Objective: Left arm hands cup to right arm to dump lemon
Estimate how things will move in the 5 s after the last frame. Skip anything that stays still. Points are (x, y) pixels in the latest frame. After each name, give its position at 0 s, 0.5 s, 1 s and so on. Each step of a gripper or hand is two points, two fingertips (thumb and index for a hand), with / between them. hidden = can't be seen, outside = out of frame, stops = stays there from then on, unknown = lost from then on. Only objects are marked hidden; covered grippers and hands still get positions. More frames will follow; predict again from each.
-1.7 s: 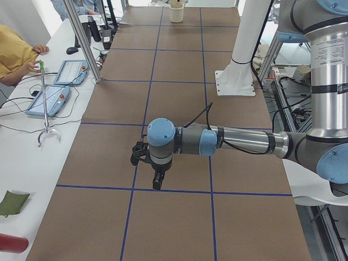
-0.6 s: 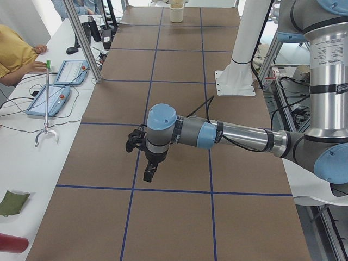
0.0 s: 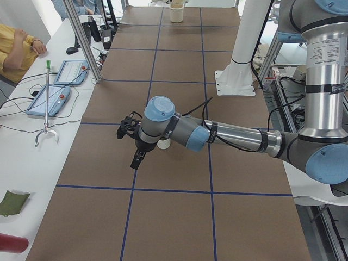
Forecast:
white cup with handle: (163, 140) (163, 140) (163, 140) (163, 140) (162, 138) (160, 130) (159, 122) (150, 99) (141, 73) (140, 61) (145, 58)
hand on the left: (24, 31)/(27, 33) (29, 34)/(32, 37) (33, 38)/(37, 41) (38, 39)/(42, 42) (43, 40)/(48, 43) (49, 45)/(54, 49) (55, 51)/(59, 54) (56, 52)/(60, 56) (56, 53)/(60, 56) (52, 50)/(57, 52) (46, 46)/(52, 46)
hand on the right: (37, 52)/(43, 52) outside outside outside (30, 43)/(28, 40) (42, 47)/(44, 46) (55, 51)/(59, 52) (57, 51)/(62, 53) (57, 51)/(62, 53) (56, 47)/(61, 50) (56, 39)/(60, 44)
robot's left gripper: (135, 167)/(143, 149) (141, 152)/(149, 137) (155, 145)/(158, 130) (159, 146)/(162, 132) (158, 145)/(159, 140) (159, 138)/(159, 137) (158, 124)/(158, 124) (147, 104)/(147, 104) (138, 74)/(138, 74) (139, 59)/(139, 58) (145, 58)/(145, 58)
robot's right gripper: (171, 1)/outside (168, 11)/(163, 8) (165, 19)/(161, 15) (165, 19)/(160, 16) (165, 20)/(160, 16) (165, 20)/(160, 16) (162, 20)/(156, 16) (157, 32)/(149, 28) (154, 48)/(147, 41) (157, 56)/(150, 48) (157, 58)/(151, 49)

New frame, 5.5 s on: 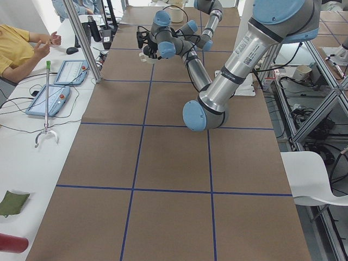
white cup with handle: (149, 55) (151, 54) (152, 53) (153, 53) (154, 52) (155, 52) (156, 52) (157, 52) (153, 36) (154, 21) (165, 9)
hand on the left: (41, 41)/(48, 41) (51, 51)/(58, 53) (52, 52)/(58, 55) (51, 52)/(56, 55) (51, 52)/(55, 55) (51, 52)/(55, 55) (51, 52)/(55, 55) (51, 52)/(55, 55) (39, 45)/(46, 50) (35, 43)/(43, 48) (49, 51)/(53, 55)
hand on the right: (55, 33)/(60, 38) (54, 46)/(58, 50) (54, 49)/(58, 53) stops
robot's left gripper: (151, 57)/(150, 56) (153, 56)/(153, 55) (154, 55)/(154, 54) (156, 54)/(156, 54) (158, 54)/(158, 54) (158, 54)/(158, 53) (159, 56)/(159, 50) (153, 63)/(154, 50) (140, 89)/(145, 76) (132, 114)/(141, 102) (132, 117)/(141, 105)
robot's right gripper: (158, 58)/(151, 49) (158, 57)/(151, 49) (158, 58)/(152, 49) (159, 58)/(152, 49) (159, 58)/(152, 49) (159, 58)/(153, 49) (160, 59)/(154, 50) (160, 56)/(155, 49) (154, 45)/(150, 39) (156, 28)/(153, 23) (168, 17)/(165, 13)

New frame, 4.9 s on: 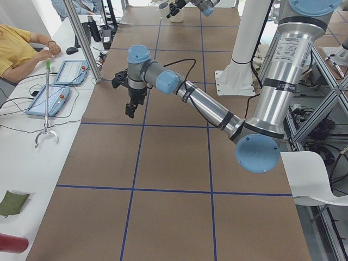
white cup with handle: (163, 10) (171, 5) (175, 2) stops
robot's right gripper: (166, 18)/(163, 14) (176, 11)/(174, 10) (182, 1)/(181, 2) outside/(181, 1) outside/(179, 0) outside/(179, 0) outside outside outside stops

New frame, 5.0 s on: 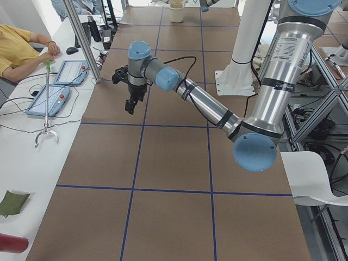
white cup with handle: (176, 1) (176, 1) (176, 1) (176, 1) (177, 1) (175, 0) (174, 0) (172, 0) (159, 2) (150, 3) hidden
robot's left gripper: (131, 113)/(141, 101) (132, 114)/(141, 102) (132, 114)/(141, 102) (132, 115)/(141, 103) (132, 115)/(142, 103) (133, 115)/(142, 103) (133, 116)/(142, 104) (133, 116)/(142, 104) (135, 112)/(143, 100) (135, 97)/(141, 84) (143, 75)/(144, 61)
robot's right gripper: outside outside outside outside outside outside (184, 2)/outside (179, 3)/outside outside (151, 12)/(146, 7) (145, 35)/(141, 28)

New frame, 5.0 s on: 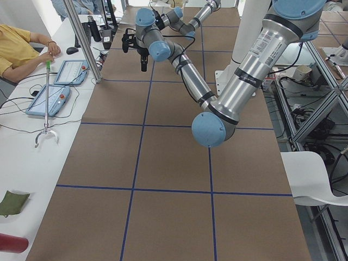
white cup with handle: hidden hidden (138, 46) (142, 49) (145, 52) stops
robot's left gripper: (143, 73)/(145, 59) (148, 59)/(147, 46) (150, 55)/(147, 43) (149, 55)/(146, 44) (149, 55)/(148, 49) (150, 56)/(149, 51) stops
robot's right gripper: (144, 37)/(140, 30) (139, 48)/(136, 41) (141, 54)/(138, 46) (146, 59)/(143, 50) (147, 60)/(145, 51) stops

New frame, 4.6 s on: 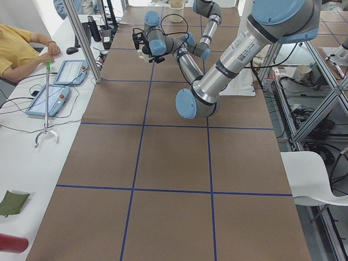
white cup with handle: (147, 54) (147, 53) (148, 53) (148, 53) (148, 53) (147, 53) (146, 54) (142, 63) (138, 71) (139, 85) (145, 103)
robot's left gripper: (151, 57)/(150, 53) (151, 57)/(150, 54) (151, 55)/(150, 55) (151, 54)/(150, 54) (151, 54)/(150, 54) (150, 54)/(150, 54) (148, 56)/(148, 55) (143, 60)/(143, 59) (138, 72)/(138, 71) (139, 82)/(139, 82) (144, 98)/(144, 98)
robot's right gripper: (149, 60)/(146, 51) (149, 60)/(146, 51) (149, 60)/(146, 51) (150, 60)/(147, 49) (155, 59)/(151, 49) (165, 56)/(162, 46) (168, 53)/(165, 43) (163, 45)/(160, 35) (153, 42)/(151, 31) (142, 37)/(141, 27) (137, 31)/(137, 22)

